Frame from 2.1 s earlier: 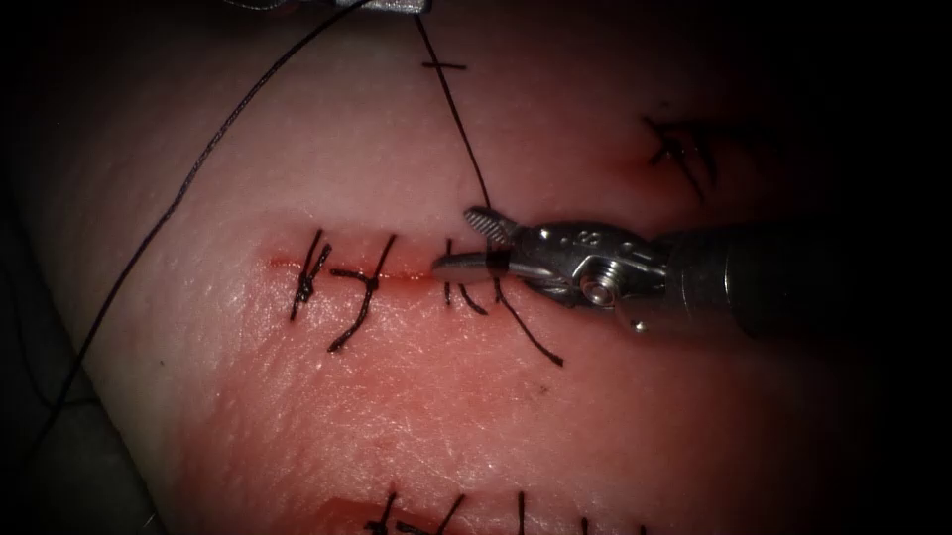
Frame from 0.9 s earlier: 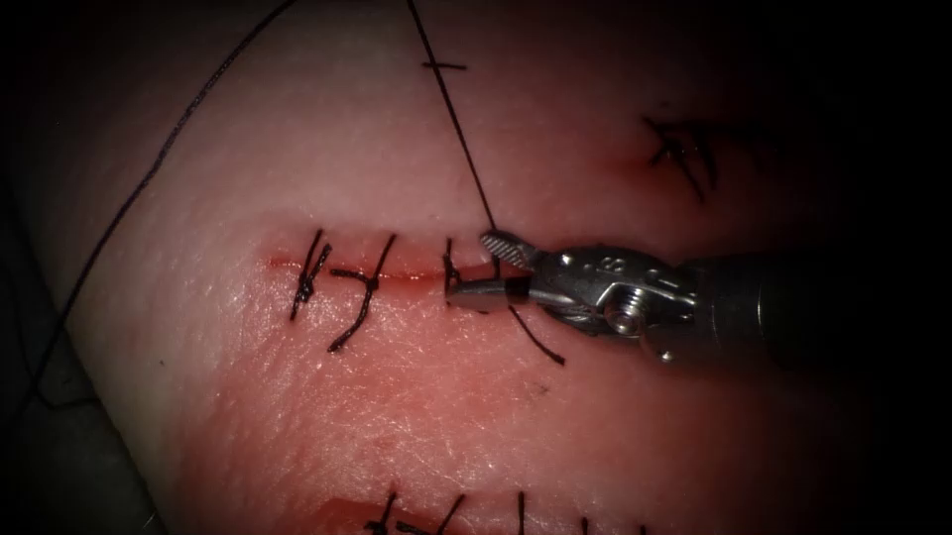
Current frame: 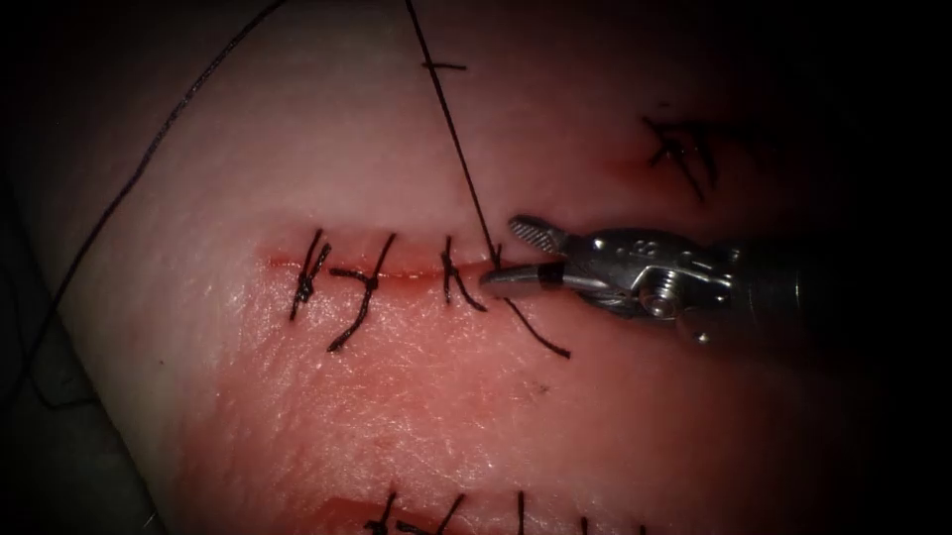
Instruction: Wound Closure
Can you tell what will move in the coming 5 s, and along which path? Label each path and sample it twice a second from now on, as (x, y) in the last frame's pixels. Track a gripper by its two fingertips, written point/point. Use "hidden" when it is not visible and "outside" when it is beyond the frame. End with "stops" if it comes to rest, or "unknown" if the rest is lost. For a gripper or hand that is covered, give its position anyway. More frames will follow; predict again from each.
long black suture thread: (253, 155) (253, 155) (253, 155) (254, 155) (256, 155) (258, 155) (259, 154) (261, 152) (260, 152) (252, 149) (346, 215)
right gripper: (510, 223)/(480, 282) (503, 215)/(474, 274) (485, 207)/(456, 265) (461, 197)/(433, 256) (448, 199)/(419, 258) (440, 196)/(410, 254) (429, 200)/(402, 251) (415, 217)/(405, 234) (424, 220)/(418, 230) (488, 191)/(464, 240) (547, 180)/(520, 234)

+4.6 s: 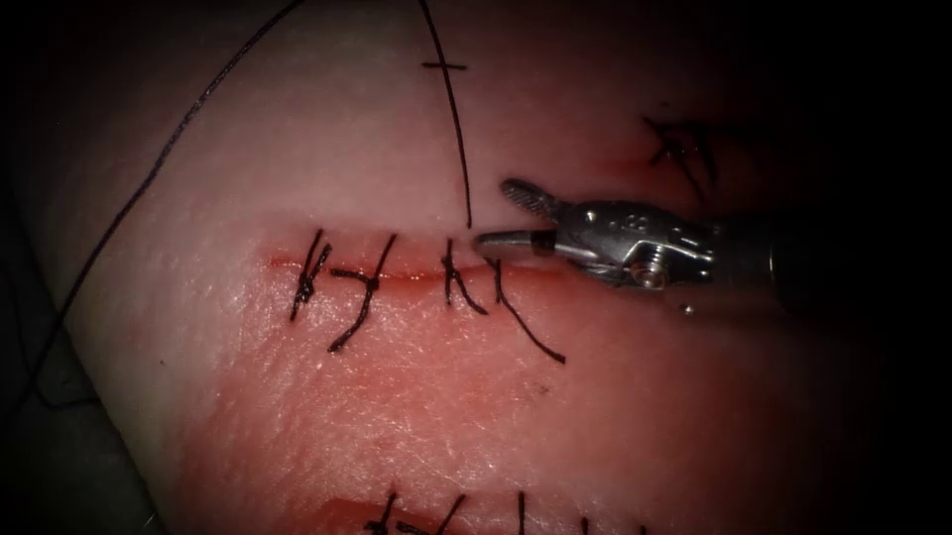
long black suture thread: (250, 149) (370, 232) (491, 315) (611, 398) (644, 438) (677, 477) (747, 482) (788, 490) stops
left gripper: outside outside outside (773, 284)/(771, 305) (715, 366)/(712, 384) (656, 447)/(653, 464) (541, 430)/(523, 492) (454, 368)/(427, 482) (394, 309)/(367, 450) (391, 286)/(372, 425) (454, 302)/(443, 417)
right gripper: (501, 186)/(473, 242) (559, 178)/(532, 232) (616, 171)/(590, 222) (674, 163)/(649, 213) (666, 161)/(640, 210) (657, 159)/(631, 207) (645, 161)/(615, 210) (643, 158)/(611, 209) (631, 145)/(601, 200) (607, 132)/(583, 191) (605, 130)/(582, 190)

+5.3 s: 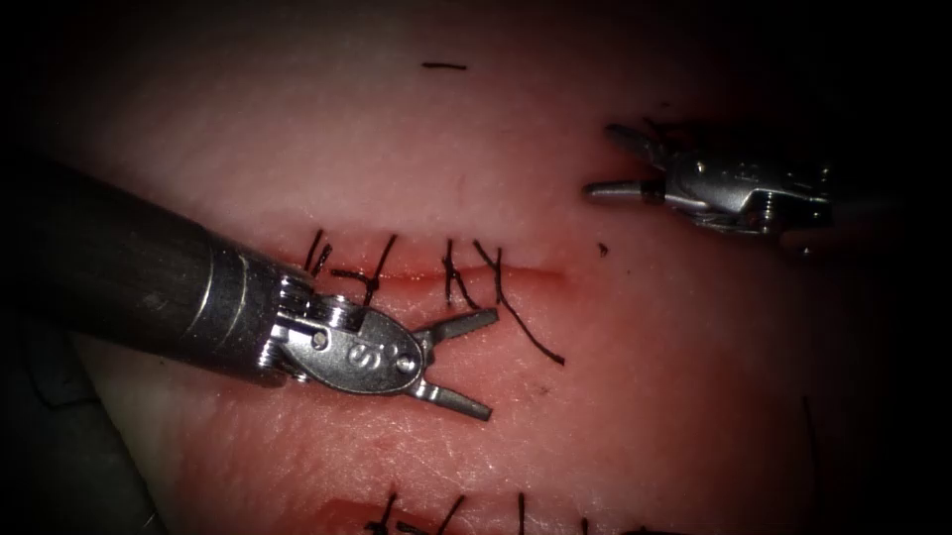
black knotted stitch with tail: (515, 303) (515, 303) (515, 303) (506, 302) (497, 296) (492, 288) stops
left gripper: (497, 315)/(489, 415) (531, 320)/(525, 413) (556, 318)/(553, 401) (573, 354)/(571, 370) (534, 345)/(533, 360) (518, 325)/(516, 339) (509, 316)/(505, 331) (504, 316)/(499, 331) (500, 316)/(494, 332) (502, 320)/(496, 335) (504, 324)/(498, 339)
right gripper: (607, 131)/(583, 190) (607, 131)/(583, 193) (607, 132)/(585, 193) (607, 132)/(585, 193) (605, 134)/(585, 195) (601, 149)/(580, 213) (580, 181)/(566, 249) (547, 226)/(546, 298) (512, 263)/(522, 338) (471, 270)/(483, 344) (430, 278)/(443, 349)

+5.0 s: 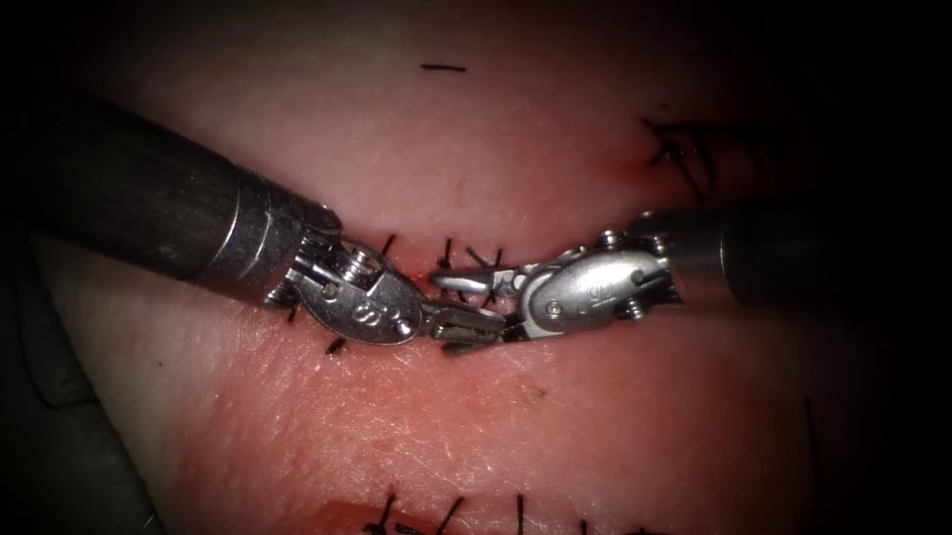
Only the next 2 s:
right gripper: (430, 278)/(443, 349) (435, 291)/(442, 327) (435, 299)/(441, 315) (434, 282)/(444, 322) (439, 254)/(452, 328)

